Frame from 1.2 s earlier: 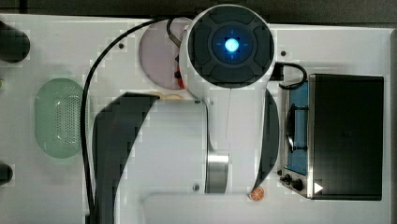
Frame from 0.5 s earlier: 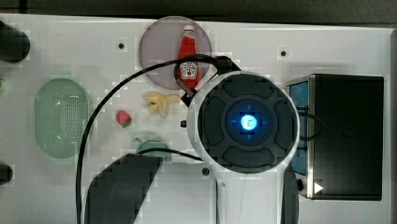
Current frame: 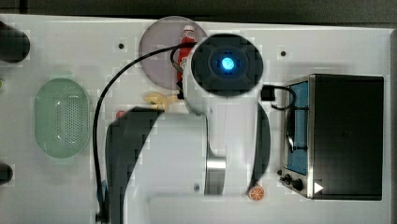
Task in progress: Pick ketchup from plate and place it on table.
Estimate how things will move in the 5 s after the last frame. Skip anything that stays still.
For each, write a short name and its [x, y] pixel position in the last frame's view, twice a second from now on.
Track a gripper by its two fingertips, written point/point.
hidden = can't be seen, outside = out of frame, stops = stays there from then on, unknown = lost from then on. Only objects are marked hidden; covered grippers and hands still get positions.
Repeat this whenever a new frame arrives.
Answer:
red ketchup bottle: [189, 59] hidden hidden hidden hidden hidden hidden hidden hidden hidden [215, 98]
gripper: [222, 124]/[192, 97] [213, 102]/[184, 84] [211, 88]/[182, 78] [209, 78]/[182, 73] [207, 64]/[180, 60] [203, 61]/[178, 59] [198, 65]/[181, 63] [197, 65]/[180, 63] [210, 66]/[189, 62] [233, 85]/[208, 77] [222, 126]/[204, 119]

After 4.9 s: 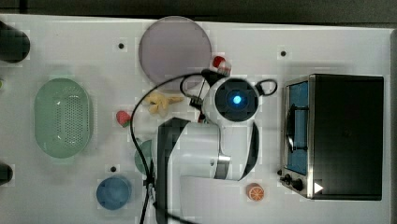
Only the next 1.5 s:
red ketchup bottle: [215, 98] hidden [208, 126] hidden
gripper: [225, 114]/[205, 108] [217, 144]/[200, 139] [220, 131]/[198, 123] [224, 106]/[195, 96]

